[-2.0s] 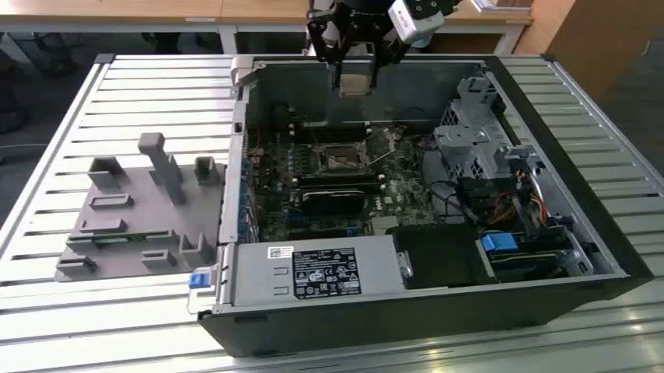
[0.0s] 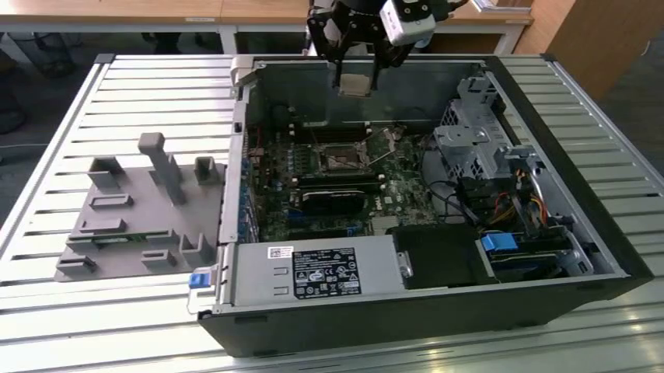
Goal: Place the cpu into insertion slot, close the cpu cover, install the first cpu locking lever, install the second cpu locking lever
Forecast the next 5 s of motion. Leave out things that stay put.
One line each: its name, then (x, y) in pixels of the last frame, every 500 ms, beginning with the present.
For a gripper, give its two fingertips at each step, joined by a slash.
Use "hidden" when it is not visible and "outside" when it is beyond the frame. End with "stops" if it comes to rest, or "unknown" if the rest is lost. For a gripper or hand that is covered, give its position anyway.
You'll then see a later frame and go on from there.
gripper: (369, 95)/(340, 92) (370, 96)/(341, 92) (371, 98)/(342, 91) (371, 99)/(343, 91) (372, 100)/(345, 91) (372, 102)/(346, 91) (373, 103)/(348, 91) (373, 104)/(349, 91) stops

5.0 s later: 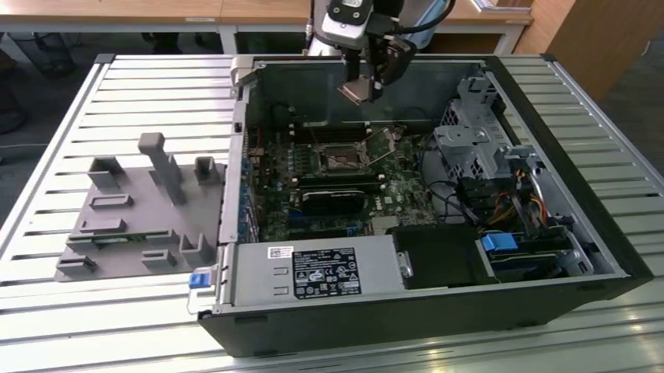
gripper: (372, 107)/(353, 91) (372, 108)/(354, 91) (372, 109)/(355, 91) (371, 110)/(356, 92) (371, 111)/(358, 92) (370, 112)/(359, 93) (370, 112)/(360, 93) (369, 114)/(361, 94) (368, 115)/(363, 95) (364, 115)/(360, 96) (356, 116)/(352, 96)

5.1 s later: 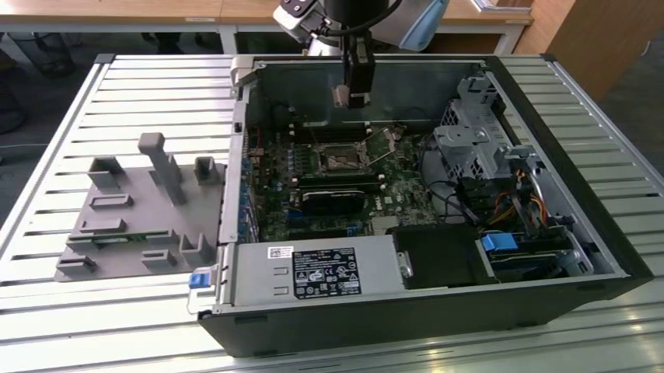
square silver CPU: (348, 96) (346, 98) (345, 99) (345, 101) (344, 104) (344, 106) (343, 109) (343, 112) (342, 115) stops
gripper: (355, 116)/(351, 96) (353, 117)/(349, 97) (351, 120)/(348, 101) (350, 122)/(347, 104) (350, 124)/(346, 106) (349, 125)/(346, 107) (349, 128)/(345, 110) (348, 131)/(345, 113) (348, 134)/(345, 116) stops

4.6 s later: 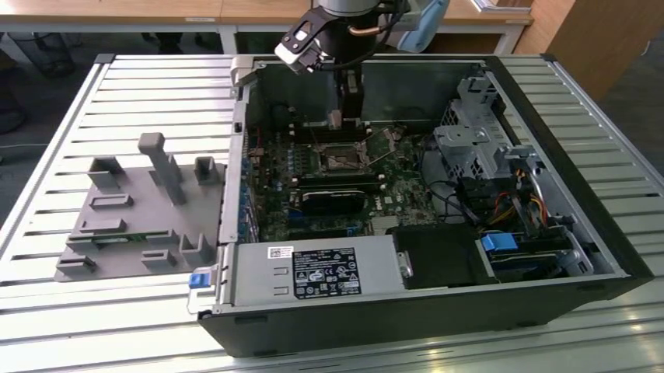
square silver CPU: (342, 119) (342, 121) (342, 123) (342, 125) (342, 128) (341, 131) (341, 135) (341, 139) (341, 142) (341, 146) (341, 149)
gripper: (348, 137)/(345, 119) (348, 138)/(344, 120) (347, 140)/(344, 122) (347, 143)/(344, 125) (347, 145)/(343, 128) (347, 149)/(344, 131) (347, 152)/(343, 135) (347, 156)/(343, 138) (346, 159)/(343, 142) (346, 162)/(342, 145) (346, 165)/(342, 148)

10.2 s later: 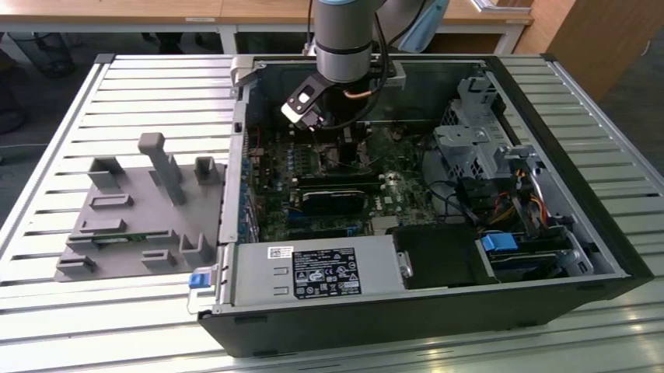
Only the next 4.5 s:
gripper: (345, 174)/(341, 154) (345, 174)/(341, 154) (344, 174)/(341, 154) (344, 174)/(341, 154) (345, 171)/(341, 151) (345, 171)/(342, 151) (345, 168)/(343, 156) (345, 164)/(344, 160) stops

